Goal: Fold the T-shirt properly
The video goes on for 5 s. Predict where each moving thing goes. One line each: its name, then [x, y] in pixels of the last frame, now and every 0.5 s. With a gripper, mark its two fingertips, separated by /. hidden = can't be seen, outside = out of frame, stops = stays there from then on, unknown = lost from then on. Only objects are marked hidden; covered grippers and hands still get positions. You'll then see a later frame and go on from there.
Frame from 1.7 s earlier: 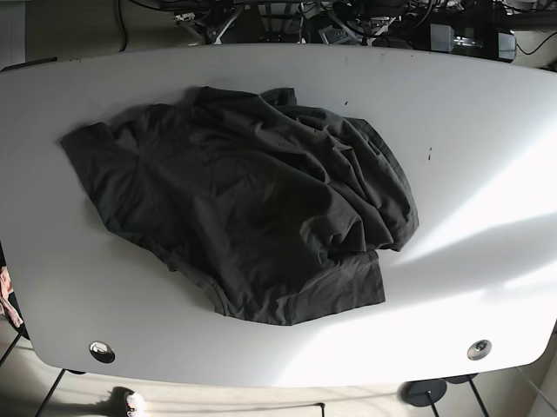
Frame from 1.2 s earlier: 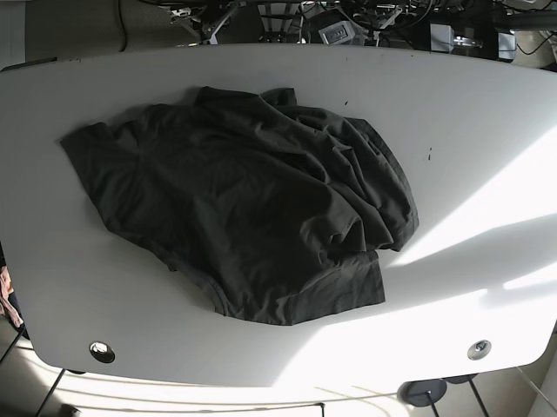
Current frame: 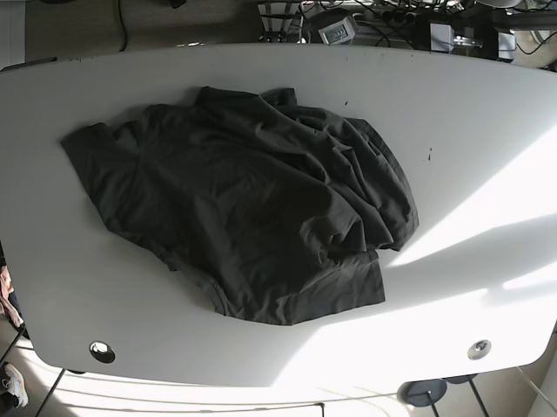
black T-shirt: [249, 200] [249, 200] [249, 200] [249, 200] [249, 200] [249, 200] [248, 200] [245, 200] [242, 200] [260, 233] [292, 289]
robot's left gripper: outside [402, 17]/[373, 12] [415, 57]/[372, 52] [431, 114]/[389, 111] [430, 117]/[388, 114] [430, 125]/[389, 123] [433, 126]/[392, 125] [420, 118]/[383, 113] [372, 123]/[338, 112] [362, 130]/[361, 130] [443, 209]/[442, 209]
robot's right gripper: outside [191, 10]/[183, 12] [170, 96]/[161, 98] [163, 191]/[134, 195] [172, 240]/[136, 252] [177, 252]/[145, 258] [168, 254]/[166, 255] [158, 255]/[155, 257] [154, 267]/[151, 268] [153, 267]/[150, 268] [133, 343]/[130, 345]

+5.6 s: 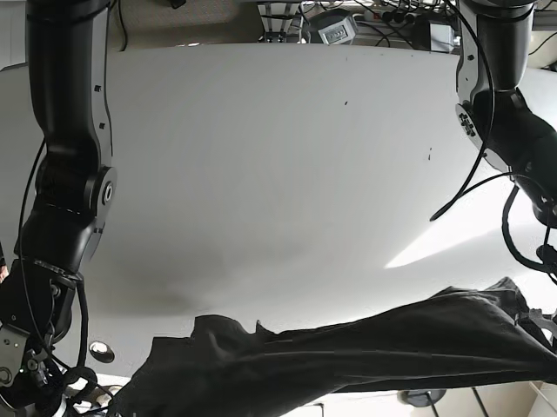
black T-shirt: [331, 356] [320, 257] [313, 192] [314, 182] [315, 181] [316, 180] [317, 180] [317, 183] [317, 194] [316, 222] [314, 263]
robot's left gripper: outside [534, 203]/[533, 203] [521, 120]/[521, 120] [540, 126]/[501, 119] [544, 154]/[506, 149] [554, 169]/[517, 168] [525, 194]/[491, 202] [494, 201]/[474, 206] [506, 227]/[504, 227] [502, 366]/[501, 366] outside
robot's right gripper: outside [129, 253]/[125, 254] [138, 144]/[135, 145] [164, 153]/[117, 166] [178, 236]/[138, 238] [203, 234]/[184, 237] [196, 232]/[193, 232] [196, 232]/[193, 232] [184, 247]/[181, 248] [158, 375]/[155, 376] outside

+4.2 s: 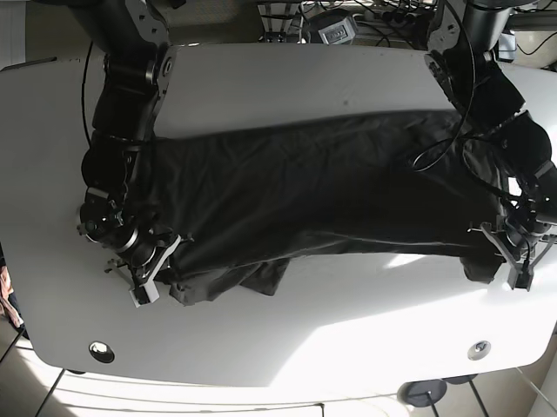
black T-shirt: [318, 198] [316, 238] [314, 279] [299, 214] [295, 182] [298, 175] [299, 175] [299, 175] [299, 175] [299, 175] [296, 185]
robot's left gripper: [498, 260]/[497, 259] outside [533, 335]/[532, 335] [506, 156]/[505, 156] [524, 123]/[494, 119] [517, 191]/[486, 185] [509, 194]/[479, 188] [528, 203]/[500, 205] [504, 217]/[474, 226] [465, 219]/[450, 221] [473, 221]/[472, 221]
robot's right gripper: [173, 279]/[171, 280] outside [140, 336]/[137, 337] [151, 160]/[148, 161] [151, 107]/[115, 114] [150, 191]/[103, 199] [165, 227]/[126, 229] [177, 222]/[161, 223] [171, 220]/[169, 221] [171, 222]/[169, 222] [164, 218]/[162, 219]

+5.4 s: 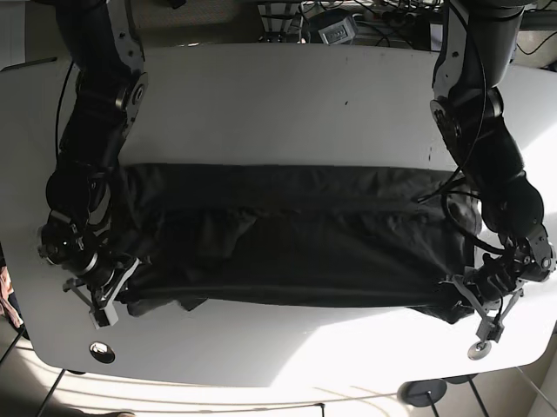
black T-shirt: [292, 236] [318, 395] [296, 288] [280, 230] [287, 256] [289, 323] [287, 361] [303, 292] [305, 245] [296, 229] [298, 276]
robot's left gripper: [457, 307]/[455, 306] outside [476, 301]/[475, 301] [460, 198]/[459, 197] [447, 294]/[446, 294] [450, 414]/[449, 414] outside [485, 322]/[484, 322] [467, 219]/[466, 218] [468, 175]/[467, 174] [438, 330]/[436, 330]
robot's right gripper: [132, 296]/[130, 297] outside [129, 282]/[127, 283] [144, 176]/[141, 177] [133, 268]/[131, 269] [122, 386]/[120, 386] outside [139, 297]/[136, 299] [157, 204]/[155, 205] [139, 163]/[136, 164] [124, 291]/[122, 291]

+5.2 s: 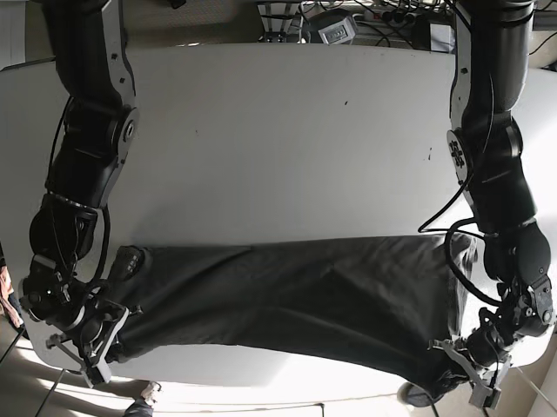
black T-shirt: [300, 300] [302, 351] [296, 303] [284, 230] [285, 208] [285, 204] [284, 204] [283, 192] [283, 173] [283, 160] [283, 157]
robot's left gripper: [438, 376]/[437, 376] outside [476, 311]/[475, 311] [481, 179]/[480, 179] [492, 166]/[463, 160] [506, 166]/[476, 161] [480, 157]/[453, 149] [460, 135]/[457, 134] [491, 92]/[476, 89] [522, 114]/[496, 109] [505, 197]/[478, 190]
robot's right gripper: [120, 341]/[118, 342] outside [114, 286]/[112, 287] [127, 149]/[125, 150] [144, 131]/[112, 145] [131, 119]/[87, 128] [136, 127]/[121, 128] [130, 127]/[128, 127] [123, 84]/[120, 84] [115, 88]/[70, 94] [138, 175]/[90, 187]

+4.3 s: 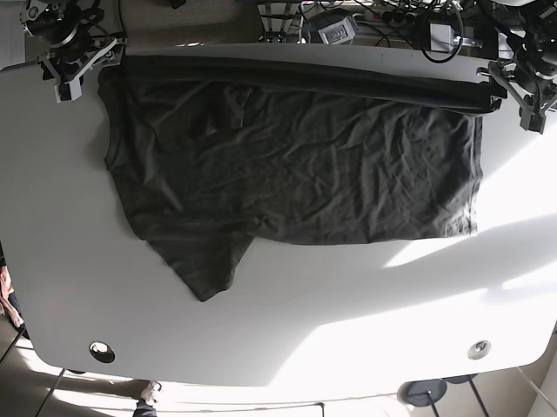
black T-shirt: [283, 161] [283, 158] [283, 156] [283, 155] [283, 155] [284, 155] [285, 157] [282, 139] [277, 123] [272, 116] [272, 116]
robot's left gripper: [519, 111]/[493, 104] [524, 154]/[498, 149] [490, 236]/[464, 235] [485, 236]/[460, 237] [513, 229]/[483, 242] [478, 230]/[449, 241] [452, 245]/[450, 246] [477, 228]/[476, 228] [480, 180]/[479, 180] [495, 176]/[469, 171] [463, 170]/[437, 163]
robot's right gripper: [119, 79]/[81, 83] [126, 134]/[79, 144] [141, 229]/[97, 237] [167, 241]/[130, 244] [166, 230]/[164, 230] [167, 229]/[164, 230] [160, 234]/[158, 234] [117, 221]/[114, 222] [123, 135]/[120, 136] [141, 128]/[101, 138] [153, 168]/[117, 173]

